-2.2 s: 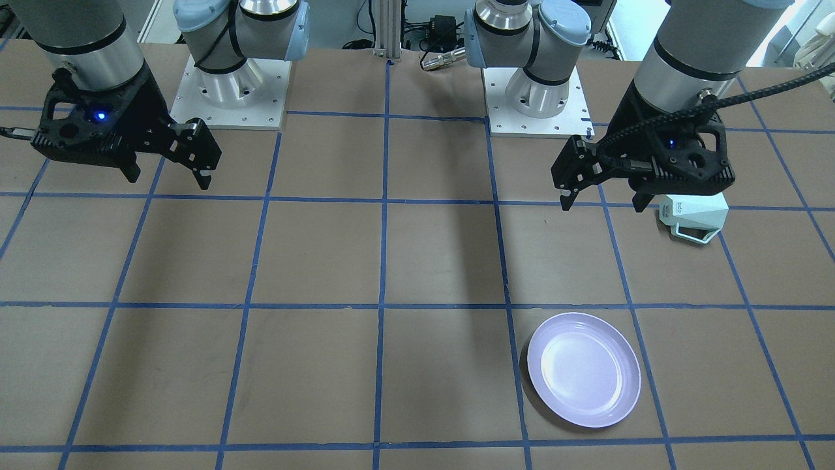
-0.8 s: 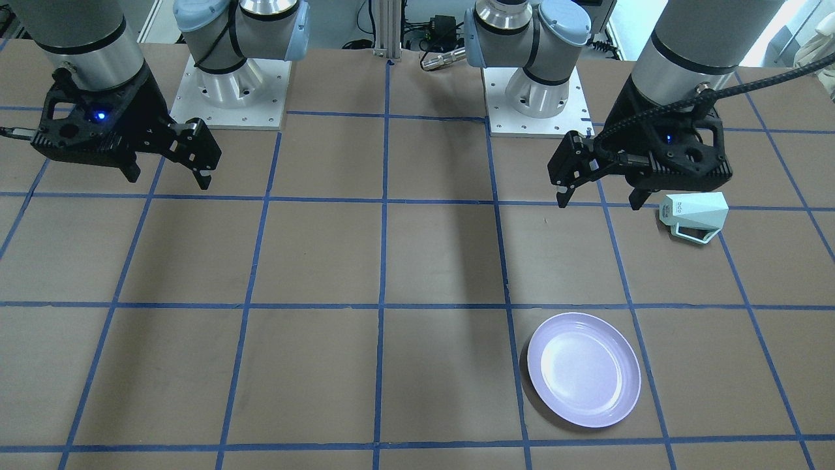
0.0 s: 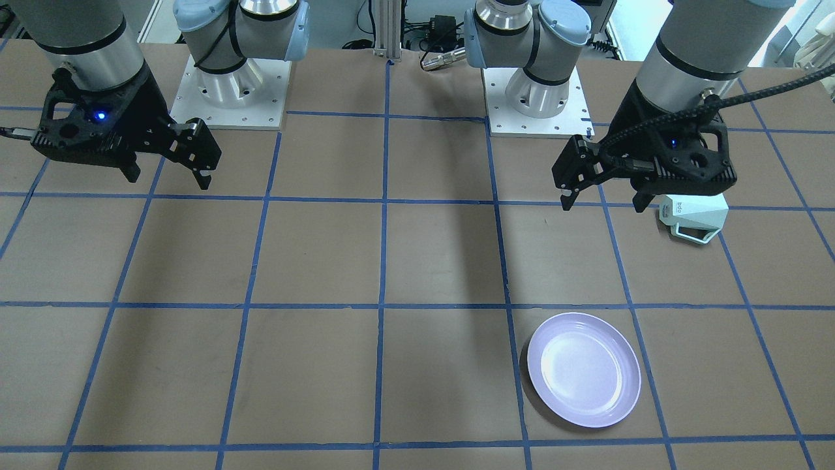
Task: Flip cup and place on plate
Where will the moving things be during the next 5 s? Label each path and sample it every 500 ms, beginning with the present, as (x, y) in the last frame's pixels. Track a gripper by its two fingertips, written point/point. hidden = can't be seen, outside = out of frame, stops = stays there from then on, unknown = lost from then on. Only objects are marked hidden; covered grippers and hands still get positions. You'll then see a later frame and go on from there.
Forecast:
robot's left gripper: (633, 208)/(567, 206) (642, 207)/(576, 206) (698, 205)/(633, 205) (750, 190)/(688, 189) (795, 170)/(742, 172) (817, 167)/(771, 164) (818, 174)/(780, 168) (812, 184)/(781, 175) (797, 196)/(775, 184) (773, 202)/(761, 189) (753, 207)/(749, 192)

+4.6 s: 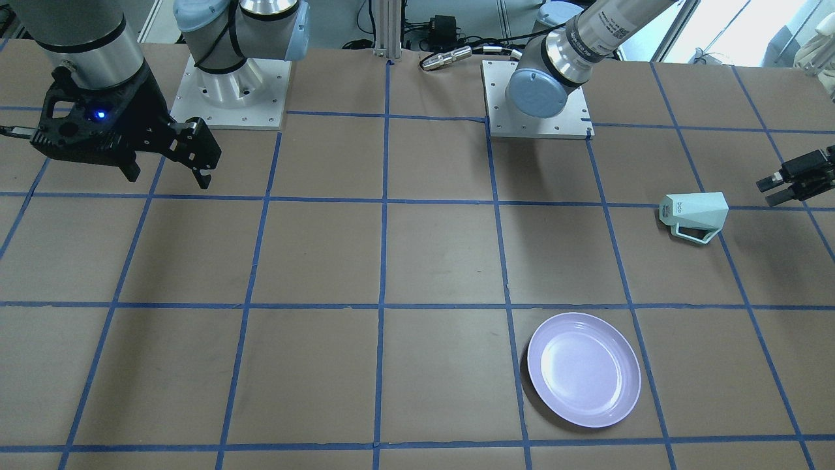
robot's left gripper: (767, 203)/(758, 189) (749, 208)/(746, 192) (733, 209)/(733, 189) (719, 211)/(721, 188) (708, 208)/(713, 185) (697, 213)/(704, 190) (694, 216)/(701, 192) (692, 214)/(699, 192) (689, 212)/(693, 196) (688, 207)/(689, 203) (689, 207)/(690, 203)

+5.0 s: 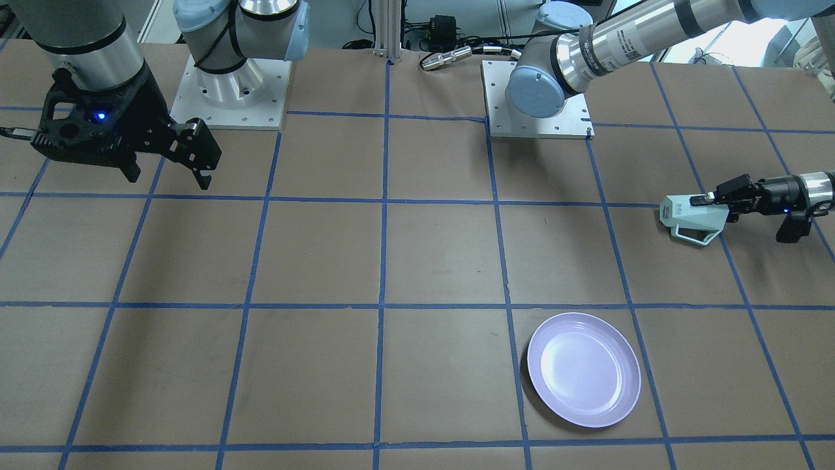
mint green faceted cup: (694, 215) (705, 217) (709, 216) (713, 215) (717, 215) (704, 228) (686, 243) (667, 263) (644, 295) (624, 334) (609, 354)
robot's left gripper: (689, 207)/(690, 203) (695, 207)/(696, 204) (700, 206)/(701, 203) (702, 205)/(702, 203) (705, 204)/(705, 201) (698, 218)/(698, 215) (679, 232)/(677, 230) (643, 254)/(639, 253) (619, 285)/(614, 283) (598, 326)/(592, 325) (582, 348)/(576, 346)

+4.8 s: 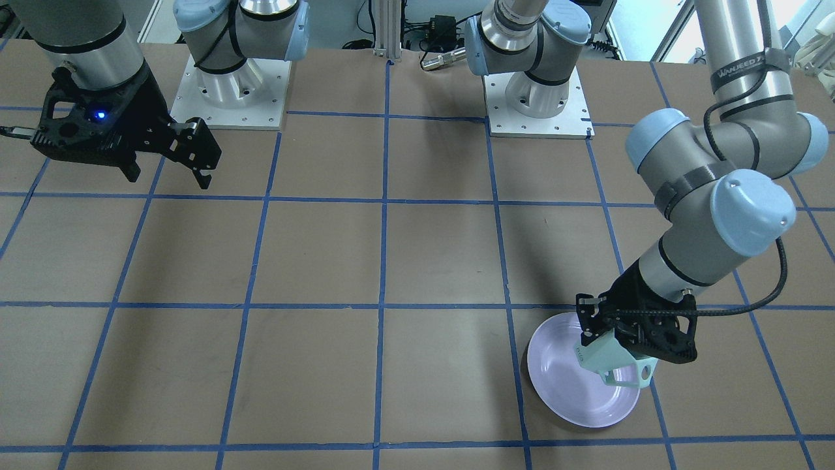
mint green faceted cup: (613, 354) (604, 355) (596, 356) (592, 355) stops
robot's left gripper: (589, 343)/(584, 342) (575, 352)/(569, 351) (573, 350)/(568, 349) (571, 352)/(565, 351) (568, 351)/(563, 350) (569, 350)/(560, 347) (591, 350)/(542, 337) (593, 328)/(539, 314) (610, 279)/(551, 265) (628, 223)/(563, 214) (589, 204)/(524, 200)

